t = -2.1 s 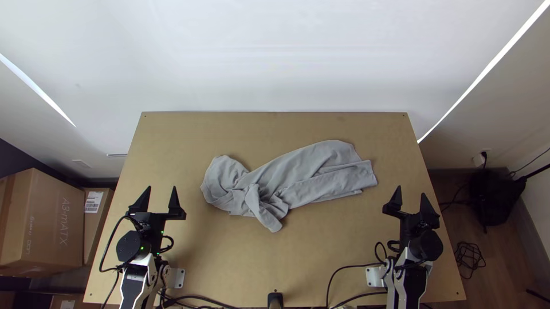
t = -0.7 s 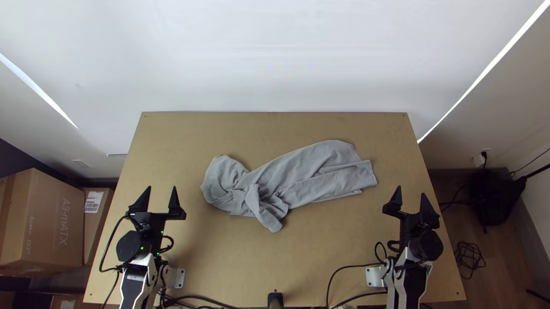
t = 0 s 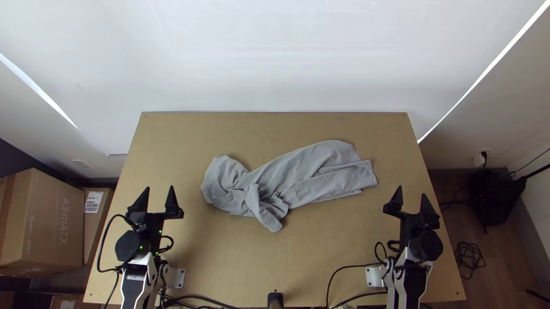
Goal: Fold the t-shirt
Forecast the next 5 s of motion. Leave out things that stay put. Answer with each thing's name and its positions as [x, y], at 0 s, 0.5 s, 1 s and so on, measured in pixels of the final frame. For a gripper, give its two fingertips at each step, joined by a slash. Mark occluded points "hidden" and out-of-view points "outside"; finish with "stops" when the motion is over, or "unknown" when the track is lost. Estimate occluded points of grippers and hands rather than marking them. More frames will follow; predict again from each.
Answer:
gray t-shirt: [288, 181] [288, 181] [288, 181] [288, 181] [288, 181] [288, 181] [288, 181] [288, 181] [289, 177] [291, 172] [294, 166]
robot's left gripper: [152, 187]/[178, 187] [146, 187]/[174, 187] [114, 176]/[147, 172] [67, 178]/[107, 168] [61, 193]/[99, 178] [77, 189]/[111, 174] [86, 188]/[119, 174] [85, 189]/[118, 176] [85, 189]/[118, 175] [90, 189]/[122, 176] [141, 169]/[168, 165]
robot's right gripper: [398, 185]/[424, 193] [399, 184]/[425, 191] [391, 167]/[422, 167] [342, 131]/[372, 120] [270, 153]/[292, 134] [222, 157]/[243, 141] [203, 160]/[225, 151] [201, 165]/[221, 157] [205, 169]/[223, 161] [209, 152]/[229, 146] [242, 101]/[267, 99]

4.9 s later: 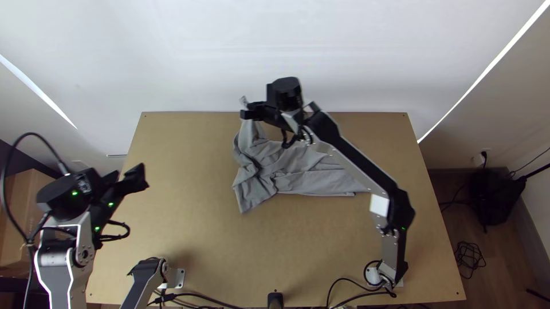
gray t-shirt: [292, 167] [304, 160] [309, 166] [315, 167] stops
robot's left gripper: [122, 171]/[150, 164] [191, 163]/[214, 166] [217, 162]/[238, 166] [225, 156]/[246, 162] [227, 150]/[248, 155] [200, 141]/[222, 141] [187, 132]/[209, 131] [177, 128]/[200, 127] [171, 126]/[194, 124] stops
robot's right gripper: [232, 105]/[256, 103] [290, 83]/[316, 83] [344, 109]/[366, 114] [377, 122]/[398, 130] [407, 107]/[431, 117] [378, 89]/[405, 91] [306, 106]/[328, 96] [276, 143]/[289, 126] [270, 145]/[281, 128] [274, 146]/[285, 131] [274, 152]/[285, 137]

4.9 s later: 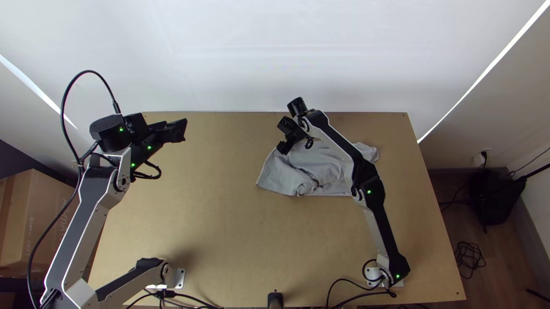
gray t-shirt: [316, 168] [317, 166] [329, 158] [340, 154] [345, 156] [350, 155] [357, 154] [361, 152] [357, 154] stops
robot's left gripper: [170, 123]/[193, 121] [166, 123]/[189, 120] [193, 126]/[216, 129] [251, 148]/[269, 159] [289, 156]/[306, 168] [314, 162]/[330, 175] [317, 166]/[333, 179] [332, 157]/[349, 170] [340, 168]/[357, 180] [347, 186]/[363, 199] [336, 181]/[351, 195]
robot's right gripper: [275, 151]/[286, 136] [273, 152]/[284, 138] [300, 102]/[319, 93] [342, 93]/[367, 86] [362, 100]/[390, 97] [382, 93]/[410, 95] [418, 87]/[445, 95] [411, 87]/[438, 95] [388, 89]/[414, 96] [378, 83]/[403, 88] [378, 82]/[404, 88]

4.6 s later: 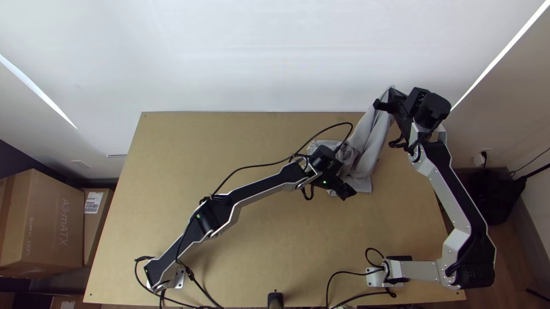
gray t-shirt: [354, 153] [355, 151] [355, 150] [355, 150] [355, 149] [356, 148] [341, 136] [330, 132] [323, 167] [318, 167] [316, 167]
robot's left gripper: [344, 186]/[359, 200] [335, 180]/[350, 194] [320, 169]/[336, 183] [310, 140]/[329, 152] [321, 158]/[337, 177] [322, 164]/[336, 182] [304, 131]/[323, 144] [266, 103]/[290, 117] [266, 182]/[280, 198] [267, 151]/[281, 163] [263, 142]/[278, 153]
robot's right gripper: [378, 83]/[403, 88] [378, 82]/[404, 88] [384, 81]/[410, 87] [390, 79]/[416, 85] [388, 79]/[415, 85] [385, 79]/[412, 85] [390, 78]/[418, 84] [405, 85]/[435, 92] [378, 130]/[405, 134] [378, 129]/[404, 133] [370, 127]/[394, 131]

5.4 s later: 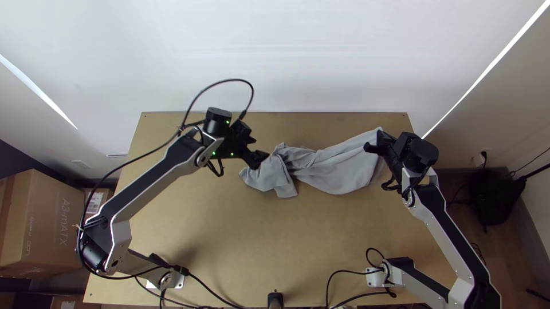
robot's left gripper: [257, 143]/[272, 160] [272, 175]/[281, 198] [284, 179]/[290, 203] [287, 174]/[294, 197] [285, 172]/[292, 195] [284, 170]/[290, 192] [264, 149]/[276, 172] [228, 133]/[228, 133] [218, 137]/[241, 153] [265, 165]/[280, 186] [277, 176]/[289, 197]
robot's right gripper: [366, 126]/[390, 131] [366, 125]/[390, 131] [368, 125]/[391, 130] [368, 127]/[392, 132] [370, 126]/[394, 132] [372, 126]/[395, 132] [372, 126]/[395, 132] [374, 124]/[397, 131] [373, 108]/[397, 115] [372, 108]/[396, 115] [370, 104]/[394, 111]

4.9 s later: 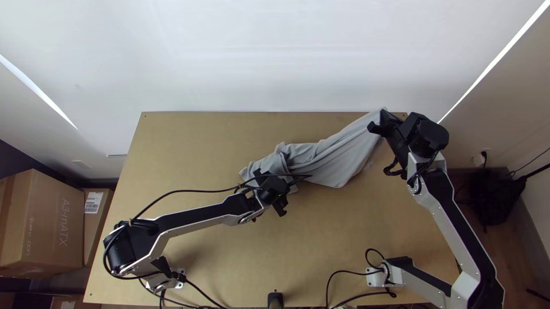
gray t-shirt: [317, 159] [317, 159] [317, 159] [311, 157] [296, 150] stops
robot's left gripper: [276, 175]/[288, 196] [280, 175]/[291, 195] [271, 161]/[285, 180] [234, 130]/[256, 144] [198, 113]/[198, 113] [198, 117]/[221, 122] [243, 129]/[260, 153] [278, 176]/[284, 201] [288, 180]/[292, 203] [287, 173]/[292, 195] [284, 172]/[289, 194]

